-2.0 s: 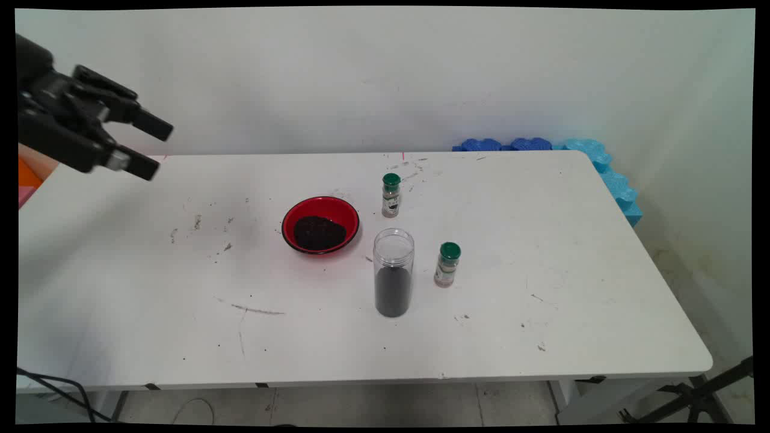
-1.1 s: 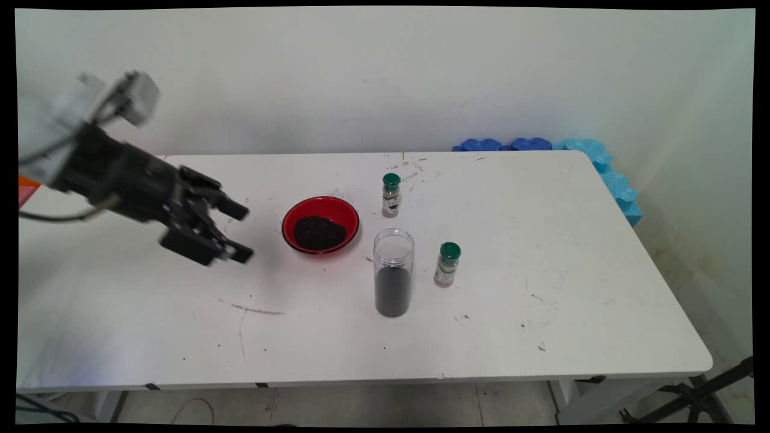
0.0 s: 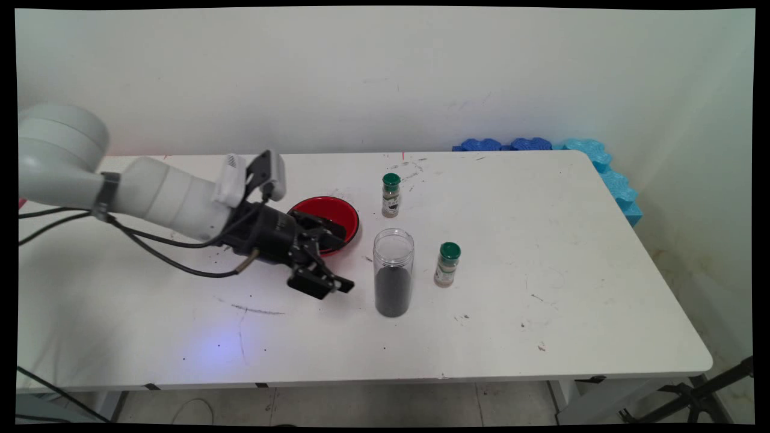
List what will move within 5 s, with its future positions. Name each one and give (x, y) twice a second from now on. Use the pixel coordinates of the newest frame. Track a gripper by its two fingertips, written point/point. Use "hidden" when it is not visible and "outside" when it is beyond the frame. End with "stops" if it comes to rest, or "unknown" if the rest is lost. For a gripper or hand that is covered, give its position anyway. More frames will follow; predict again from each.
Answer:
clear jar of dark grains: (393, 273) (393, 273) (393, 273) (393, 273) (394, 274) (390, 272) (369, 256) (346, 242) (325, 226) (310, 220) (300, 226)
black two-finger gripper: (353, 287)/(344, 245) (371, 294)/(364, 251) (385, 295)/(380, 251) (392, 290)/(387, 248) (400, 281)/(396, 251) (396, 279)/(392, 249) (374, 267)/(374, 232) (351, 247)/(351, 216) (329, 223)/(329, 200) (317, 211)/(313, 197) (309, 208)/(303, 204)

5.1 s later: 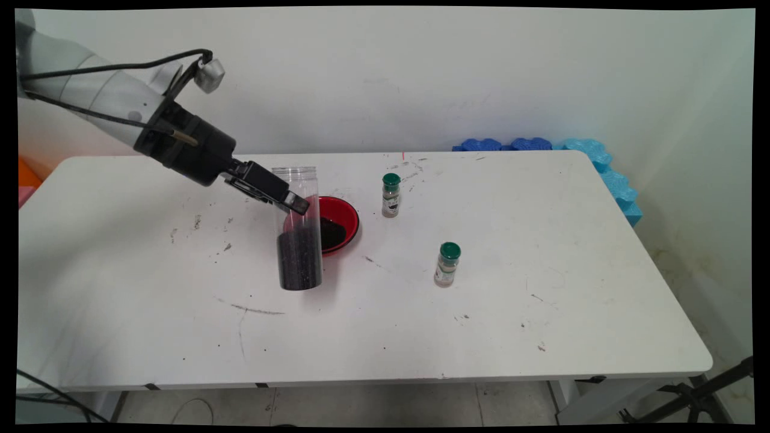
clear jar of dark grains: (297, 229) (303, 228) (308, 227) (316, 223) (325, 218) (335, 210) (342, 201) (349, 192) (353, 188) (355, 185) (356, 183)
black two-finger gripper: (307, 208)/(301, 207) (310, 204)/(297, 212) (314, 199)/(293, 218) (320, 194)/(295, 219) (327, 187)/(301, 217) (334, 183)/(310, 215) (339, 176)/(320, 210) (343, 169)/(330, 206) (346, 166)/(335, 204) stops

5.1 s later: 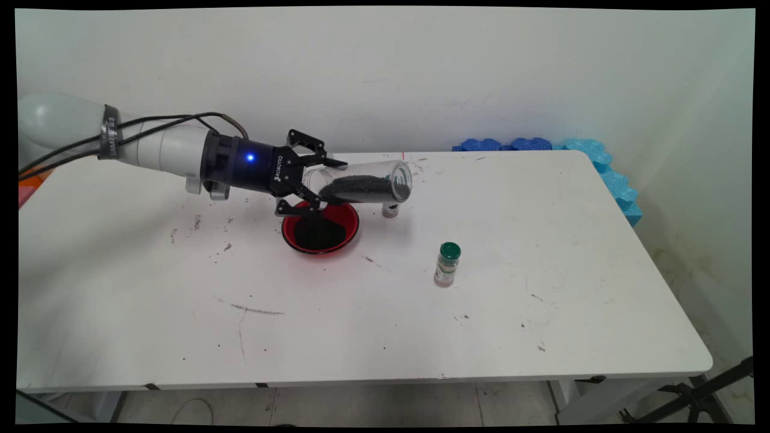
clear jar of dark grains: (356, 183) (355, 186) (350, 196) (346, 200) (341, 194) (336, 181) (333, 163) (332, 145) (331, 137) (328, 152) (329, 174)
black two-finger gripper: (348, 164)/(339, 202) (347, 166)/(337, 204) (345, 172)/(331, 207) (345, 171)/(326, 201) (343, 165)/(325, 187) (341, 157)/(326, 167) (340, 147)/(329, 145) (340, 136)/(333, 126) (340, 131)/(332, 114) (335, 148)/(329, 127) (335, 175)/(331, 149)

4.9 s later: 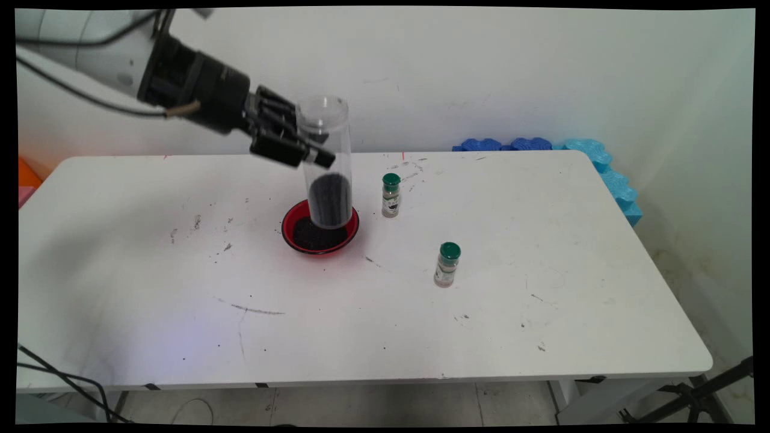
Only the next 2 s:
clear jar of dark grains: (326, 162) (338, 207) (349, 248) (359, 259) (367, 268)
black two-finger gripper: (332, 161)/(327, 137) (343, 212)/(340, 184) (354, 258)/(352, 225) (365, 268)/(360, 236) (375, 277)/(367, 245)

